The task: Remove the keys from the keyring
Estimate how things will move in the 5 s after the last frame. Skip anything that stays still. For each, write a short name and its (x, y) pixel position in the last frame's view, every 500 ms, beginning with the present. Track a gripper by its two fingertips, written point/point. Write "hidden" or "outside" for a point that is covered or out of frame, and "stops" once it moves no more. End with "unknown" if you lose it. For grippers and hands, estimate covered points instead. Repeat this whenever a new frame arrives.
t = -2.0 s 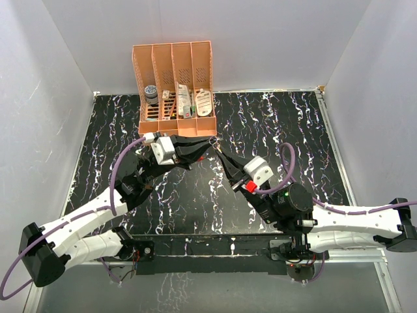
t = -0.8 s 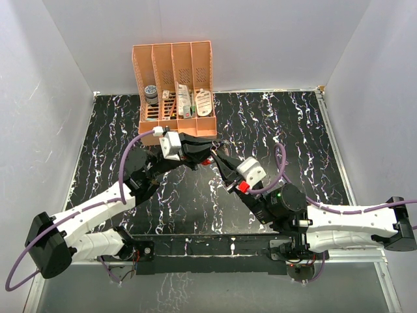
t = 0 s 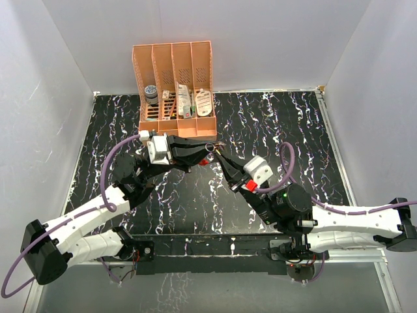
metal keyring plate with red handle: (211, 153) (212, 153) (212, 152) (213, 150) (208, 151) (199, 152) (199, 149) (197, 147) (201, 141) (207, 134) (213, 134)
small yellow key: (217, 151) (216, 152) (212, 152) (208, 151) (211, 151) (217, 149) (220, 148) (223, 145) (224, 137) (224, 126) (225, 126)
robot's left gripper: (217, 141)/(218, 144) (217, 144)/(218, 146) (218, 144)/(218, 146) (221, 143)/(221, 146) (219, 142)/(220, 145) (211, 143)/(212, 145) (214, 140)/(215, 144) (204, 130)/(210, 141) (194, 119)/(201, 131) (192, 117)/(200, 126) (200, 111)/(207, 121)
robot's right gripper: (216, 150)/(217, 149) (215, 151)/(217, 149) (214, 151)/(216, 149) (206, 150)/(208, 149) (203, 151)/(205, 149) (217, 148)/(218, 147) (220, 147)/(222, 145) (221, 146)/(223, 144) (222, 124)/(224, 123) stops

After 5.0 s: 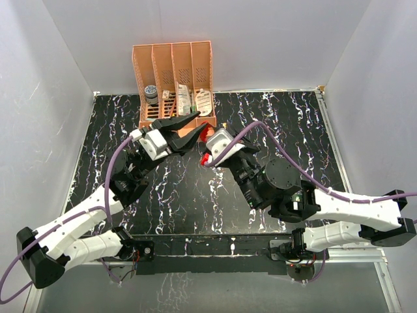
metal keyring plate with red handle: (213, 134) (219, 136) (216, 138) (217, 138) (220, 135) (220, 136) (221, 136) (223, 135) (226, 138) (228, 138) (229, 133)
small yellow key: (225, 126) (225, 125) (226, 125) (226, 125) (227, 125) (229, 125) (232, 125) (234, 129) (233, 133) (231, 135) (228, 131)
robot's left gripper: (200, 112)/(208, 121) (211, 116)/(217, 126) (218, 116)/(223, 125) (220, 118)/(224, 128) (223, 120)/(227, 130) (226, 119)/(230, 128) (232, 122)/(233, 124) (226, 114)/(227, 116) stops
robot's right gripper: (224, 125)/(226, 123) (225, 124)/(227, 123) (226, 124)/(228, 123) (226, 124)/(228, 123) (226, 124)/(228, 123) (227, 124)/(229, 123) (232, 124)/(234, 123) (233, 129)/(236, 127) (232, 133)/(234, 132) (228, 136)/(231, 134) (226, 132)/(228, 131)

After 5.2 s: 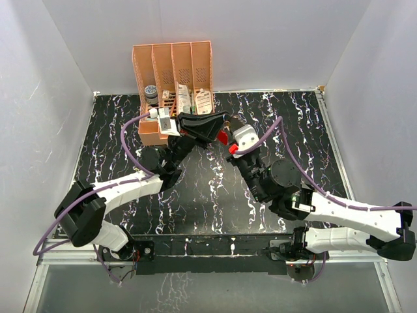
metal keyring plate with red handle: (230, 130) (230, 125) (228, 124) (226, 124) (226, 122) (226, 120) (222, 124) (215, 124) (215, 122) (219, 116) (222, 112)
small yellow key: (227, 128) (227, 120) (225, 120) (223, 121) (223, 120) (226, 118) (225, 116) hidden hidden hidden (227, 88)
robot's left gripper: (226, 111)/(227, 112) (225, 110)/(226, 111) (222, 106)/(223, 107) (219, 102)/(221, 104) (217, 100)/(218, 101) (216, 100)/(218, 101) (215, 105)/(217, 107) (206, 107)/(208, 108) (211, 106)/(212, 107) (222, 107)/(223, 109) (228, 122)/(229, 123)
robot's right gripper: (226, 128)/(228, 127) (227, 121)/(229, 120) (220, 121)/(222, 120) (219, 122)/(221, 121) (219, 121)/(221, 119) (222, 118)/(224, 117) (226, 117)/(228, 115) (217, 109)/(219, 108) (218, 106)/(219, 104) (220, 98)/(222, 96) (225, 87)/(227, 85)

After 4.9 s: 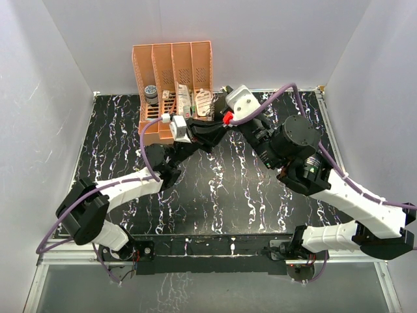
metal keyring plate with red handle: (221, 110) (225, 119) (224, 123) (223, 126) (217, 130) (212, 134) (216, 137) (217, 140) (222, 141) (226, 136) (225, 135)
small yellow key: (224, 89) (233, 85) (227, 92) (221, 99) (219, 104) (216, 108) (216, 110) (216, 111) (220, 110) stops
robot's left gripper: (232, 120)/(233, 122) (196, 109)/(198, 112) (197, 89)/(200, 91) (192, 78)/(197, 81) (185, 75)/(189, 81) (196, 81)/(198, 102) (204, 86)/(203, 103) (217, 98)/(214, 116) (223, 102)/(221, 119) (223, 104)/(223, 116) (224, 107)/(223, 113)
robot's right gripper: (224, 88)/(226, 86) (231, 84)/(234, 83) (222, 91)/(224, 90) (219, 98)/(221, 96) (216, 104)/(218, 102) (214, 107)/(216, 105) (215, 109)/(216, 107) (215, 110)/(217, 107) (217, 111)/(219, 108) stops

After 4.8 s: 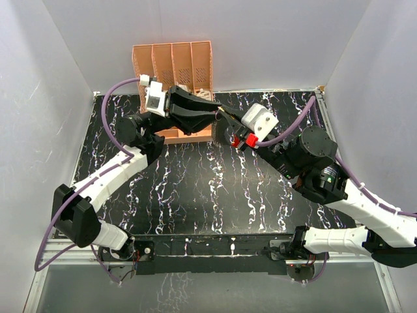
metal keyring plate with red handle: (225, 134) (223, 138) (222, 140) (224, 135) (225, 129) (220, 119) (215, 116) (214, 112) (213, 113) (215, 122) (218, 132)
small yellow key: (221, 109) (219, 109) (219, 108) (222, 105) (225, 101) (222, 92) (213, 96) (209, 100) (207, 103) (210, 110) (213, 118)
robot's left gripper: (223, 106)/(223, 114) (224, 105)/(223, 115) (222, 110)/(221, 115) (223, 110)/(223, 112) (225, 99)/(225, 101) (216, 85)/(217, 87) (209, 85)/(211, 86) (206, 85)/(207, 86) (206, 87)/(208, 88) (207, 87)/(208, 88) (198, 83)/(202, 86)
robot's right gripper: (219, 108)/(221, 106) (218, 108)/(220, 106) (217, 107)/(218, 105) (217, 106)/(219, 104) (222, 101)/(224, 99) (219, 94)/(221, 93) (211, 99)/(213, 97) (207, 102)/(209, 100) (205, 105)/(207, 103) (207, 107)/(209, 105) (211, 120)/(213, 118)

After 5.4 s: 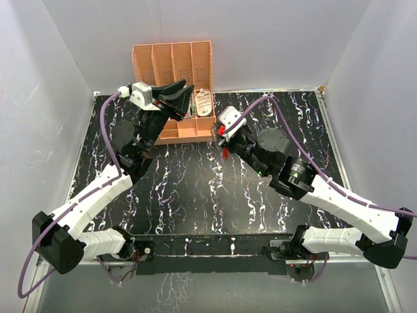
metal keyring plate with red handle: (220, 140) (217, 140) (220, 139) (220, 139) (221, 141) (221, 143) (217, 143) (214, 145) (217, 147) (214, 147) (212, 147)
robot's left gripper: (185, 80)/(193, 84) (191, 83)/(196, 86) (205, 91)/(210, 102) (213, 99)/(215, 110) (215, 102)/(215, 113) (219, 107)/(218, 119) (222, 112)/(221, 124) (221, 113)/(221, 125) (221, 114)/(220, 125) (223, 113)/(222, 123) (223, 120)/(221, 130)

